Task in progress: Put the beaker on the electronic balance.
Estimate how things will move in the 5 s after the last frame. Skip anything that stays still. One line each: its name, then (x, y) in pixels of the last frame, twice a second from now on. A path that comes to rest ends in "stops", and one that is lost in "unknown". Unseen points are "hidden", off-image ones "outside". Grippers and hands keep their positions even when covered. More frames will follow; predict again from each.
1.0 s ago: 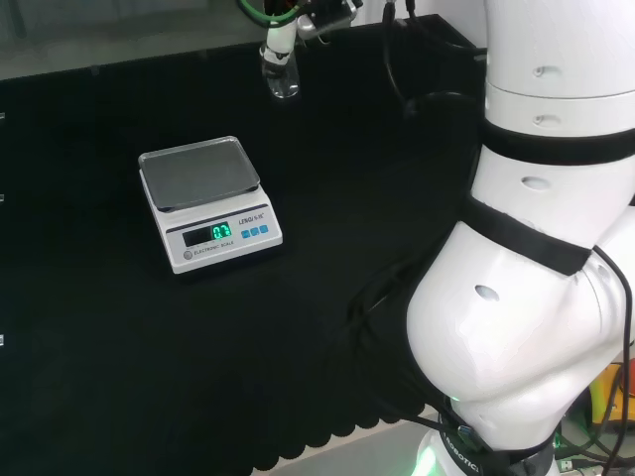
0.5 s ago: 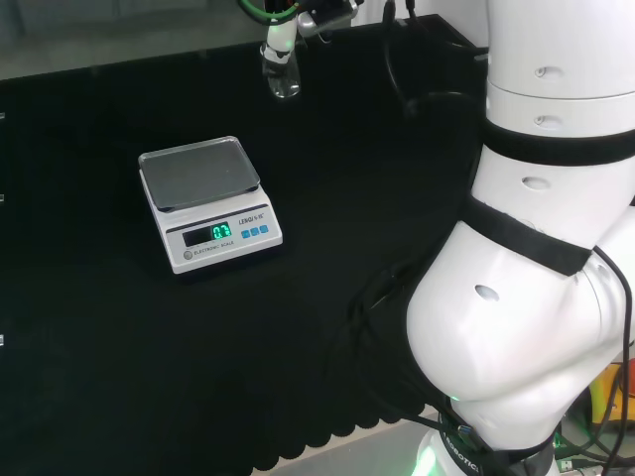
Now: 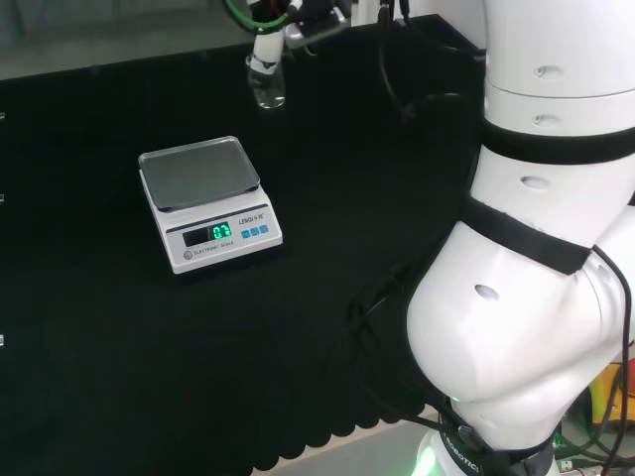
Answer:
clear glass beaker: (266, 80) (233, 95) (200, 109) (198, 115) (199, 131) (202, 138) (201, 151) (205, 150) (207, 149) (204, 149) (207, 144)
robot's hand: (265, 71) (224, 81) (199, 100) (197, 110) (197, 127) (200, 131) (194, 148) (213, 151) (214, 149) (213, 151) (203, 143)

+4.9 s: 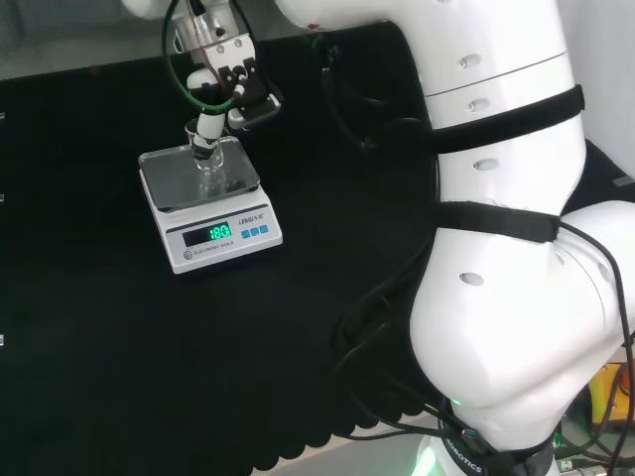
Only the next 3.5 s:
clear glass beaker: (206, 144) (207, 143) (204, 149) (202, 150) (200, 151) stops
robot's hand: (204, 144) (204, 143) (201, 154) (200, 153) (199, 153) (195, 160) (190, 162) (182, 155)

